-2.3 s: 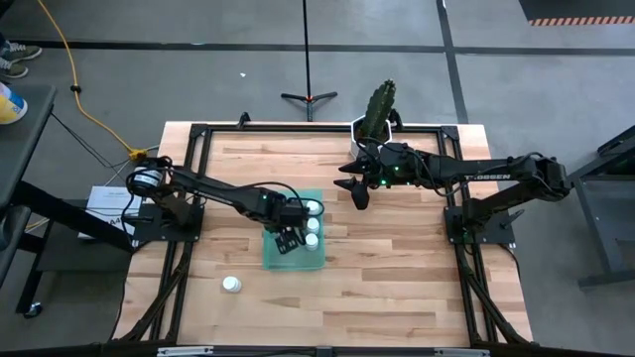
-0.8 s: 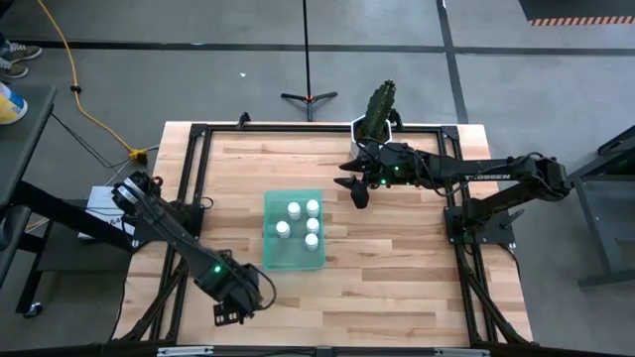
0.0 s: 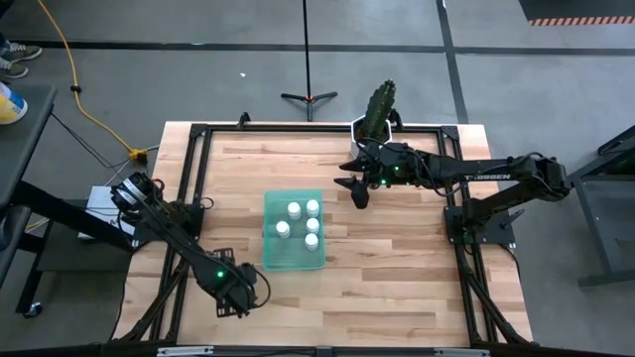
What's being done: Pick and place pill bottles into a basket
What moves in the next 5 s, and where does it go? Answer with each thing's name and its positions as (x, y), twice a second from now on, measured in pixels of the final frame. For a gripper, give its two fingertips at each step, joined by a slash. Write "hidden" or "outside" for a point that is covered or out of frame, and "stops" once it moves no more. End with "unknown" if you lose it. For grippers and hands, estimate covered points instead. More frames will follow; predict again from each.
robot's left gripper: (228, 272)/(231, 297) (232, 275)/(234, 296) (232, 277)/(233, 292) (225, 284)/(225, 299) (245, 269)/(245, 285) (282, 242)/(284, 256) (286, 240)/(288, 254) (277, 241)/(280, 254) (277, 241)/(280, 254) (277, 241)/(280, 257) (295, 227)/(297, 239)

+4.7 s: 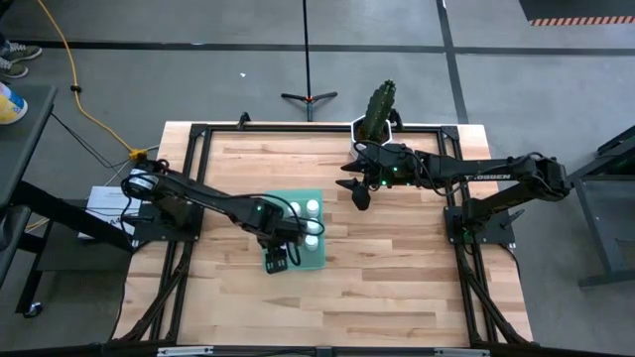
robot's left gripper: (278, 242)/(281, 257) (313, 218)/(315, 227) (290, 193)/(290, 195) (257, 196)/(257, 198) (248, 193)/(248, 194) (249, 196)/(249, 198) (249, 194)/(249, 195) (252, 200)/(252, 201) stops
robot's right gripper: (336, 181)/(340, 169) (336, 181)/(340, 169) (334, 180)/(337, 167) (331, 181)/(334, 169) (366, 187)/(366, 186) (394, 207)/(394, 207) (398, 207)/(398, 207) (397, 200)/(397, 200) (395, 196)/(395, 195) stops

